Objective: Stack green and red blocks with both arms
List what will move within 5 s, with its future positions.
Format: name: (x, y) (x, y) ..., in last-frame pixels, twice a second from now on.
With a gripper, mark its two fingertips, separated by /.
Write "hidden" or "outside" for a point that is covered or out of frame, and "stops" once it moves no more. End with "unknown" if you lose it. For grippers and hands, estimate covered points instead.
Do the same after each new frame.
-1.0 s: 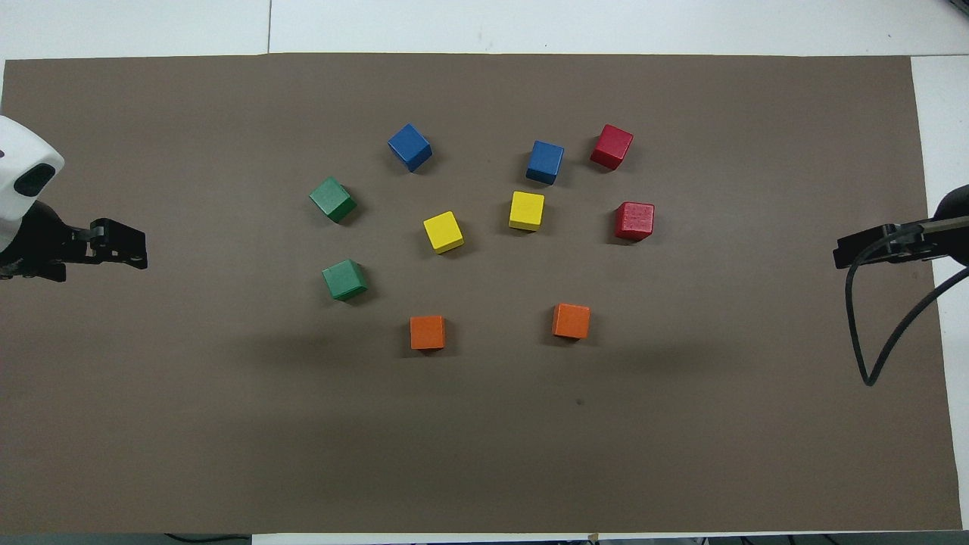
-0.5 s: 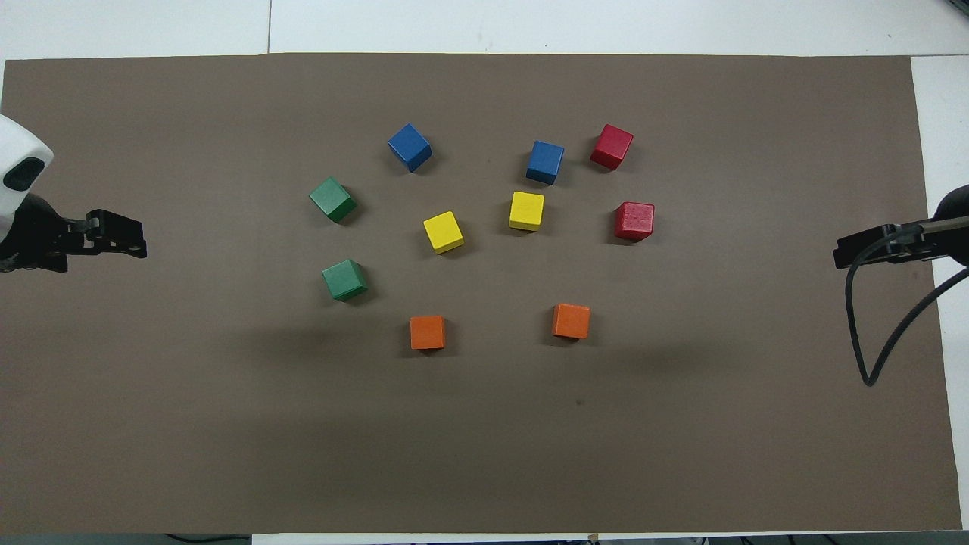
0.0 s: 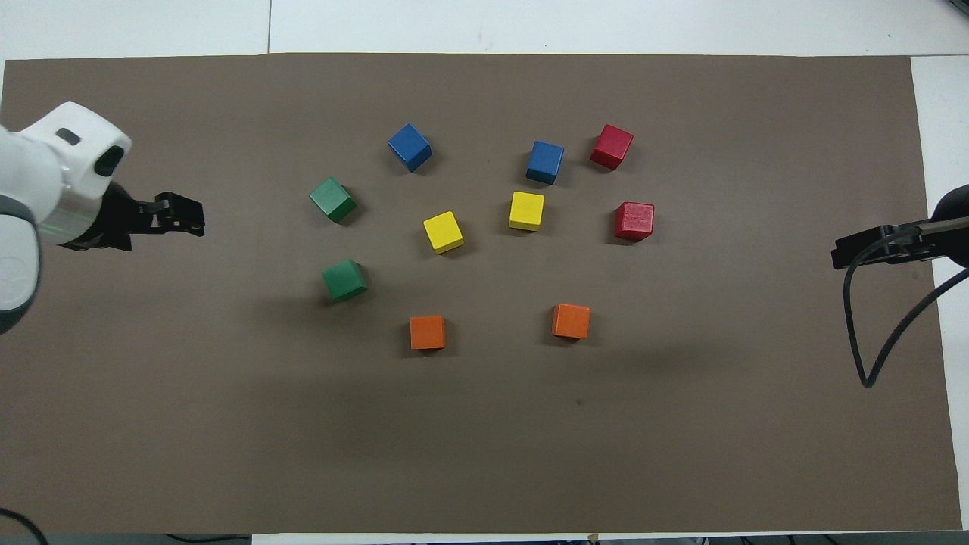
green block: (345, 280) (345, 280) (345, 280) (346, 280) (242, 266) (160, 250) (161, 247) (169, 245) stops
red block: (634, 221) (634, 221) (634, 221) (634, 221) (634, 221) (632, 221) (634, 221) (734, 225) (777, 237) (777, 236) hidden
robot's left gripper: (196, 226)/(128, 240) (304, 210)/(249, 231) (360, 236)/(310, 256) (373, 254)/(325, 275) (297, 250)/(266, 263) (152, 238)/(118, 242) (181, 234)/(151, 237) (185, 220)/(131, 226) (303, 156)/(253, 185) (324, 147)/(283, 183) (348, 173)/(309, 207)
robot's right gripper: (919, 251)/(839, 259) (792, 240)/(722, 234) (697, 223)/(641, 212) (674, 215)/(621, 200) (661, 219)/(611, 207) (643, 221)/(613, 214) (644, 221)/(614, 215) (750, 219)/(717, 220) (794, 234)/(763, 236) (808, 233)/(760, 235) (774, 195)/(714, 197)

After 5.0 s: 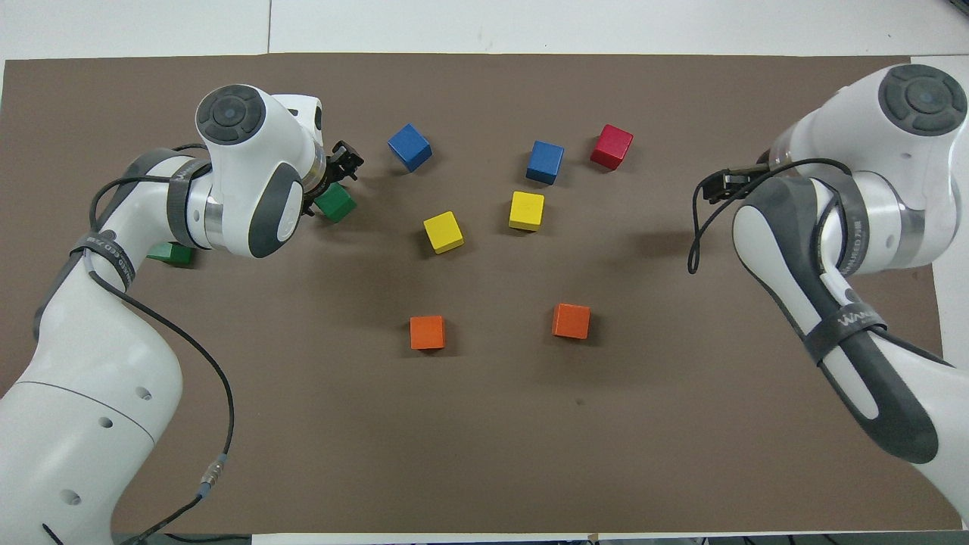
green block: (333, 200) (260, 214) (142, 234) (127, 238) (135, 237) (144, 237) stops
red block: (612, 147) (612, 147) hidden hidden hidden (737, 177) (771, 214) (793, 232) stops
robot's left gripper: (348, 174)/(310, 207) (305, 199)/(277, 214) (134, 231)/(97, 236) (149, 232)/(115, 232) (156, 230)/(123, 229) (165, 232)/(132, 231) (154, 234)/(95, 233) (91, 263)/(15, 264) (108, 257)/(33, 261) (110, 260)/(34, 266) (110, 246)/(30, 250)
robot's right gripper: (773, 195)/(713, 196) (680, 174)/(627, 158) (649, 146)/(598, 128) (639, 143)/(591, 126) (624, 147)/(597, 137) (688, 151)/(655, 149) (797, 208)/(764, 214) (802, 219)/(771, 228) (804, 218)/(768, 226) (817, 210)/(761, 223) (868, 221)/(798, 237)

